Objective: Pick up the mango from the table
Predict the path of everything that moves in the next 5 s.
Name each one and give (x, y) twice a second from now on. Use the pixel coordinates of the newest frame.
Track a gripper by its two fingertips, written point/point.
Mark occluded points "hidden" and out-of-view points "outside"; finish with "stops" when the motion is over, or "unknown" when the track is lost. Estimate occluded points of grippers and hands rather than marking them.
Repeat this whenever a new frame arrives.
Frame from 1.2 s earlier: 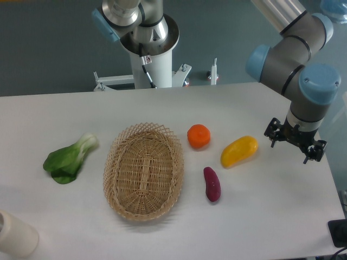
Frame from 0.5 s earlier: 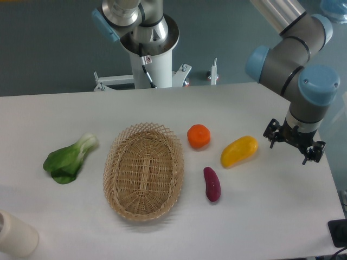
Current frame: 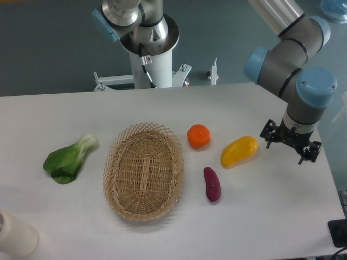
yellow mango: (239, 151) (239, 151) (239, 151) (239, 151) (239, 151) (240, 151) (241, 152) (252, 157) (267, 168) (275, 174) (280, 179)
gripper: (299, 161)/(270, 147) (292, 161)/(264, 146) (267, 165)/(241, 149) (257, 163)/(236, 143) (252, 158)/(232, 139) (247, 159)/(227, 141) (250, 153)/(239, 144) (259, 157)/(248, 147) (276, 170)/(263, 160) (288, 182)/(274, 171) (290, 182)/(276, 172)

